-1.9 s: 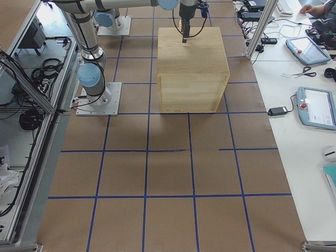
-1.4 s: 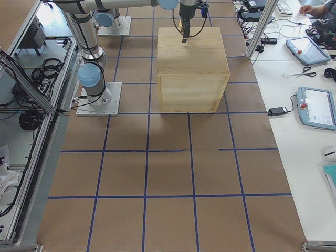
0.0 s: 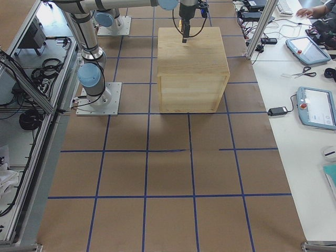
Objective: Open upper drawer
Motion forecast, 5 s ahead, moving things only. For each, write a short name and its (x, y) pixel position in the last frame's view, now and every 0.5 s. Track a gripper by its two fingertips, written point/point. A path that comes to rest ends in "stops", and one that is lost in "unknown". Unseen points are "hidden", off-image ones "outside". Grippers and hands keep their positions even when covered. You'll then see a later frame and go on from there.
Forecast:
robot's left gripper: outside (186, 5)/(187, 7) (188, 21)/(191, 23) (189, 30)/(191, 32) (185, 34)/(188, 37) (185, 35)/(188, 38) (185, 36)/(187, 39) (186, 36)/(187, 40) (186, 36)/(186, 40) (187, 32)/(188, 37) (189, 28)/(190, 32)

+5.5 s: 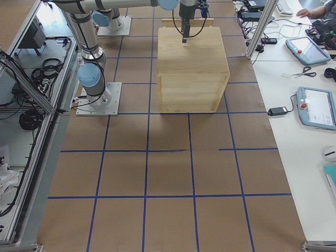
upper wooden drawer: (189, 36) (189, 34) (189, 31) (188, 29) (188, 27) (188, 25) stops
robot's left gripper: (189, 25)/(191, 29) (189, 19)/(189, 23) (188, 19)/(189, 23) (188, 18)/(189, 22) (187, 17)/(188, 22) (187, 14)/(188, 18) (187, 8)/(188, 12) outside outside stops

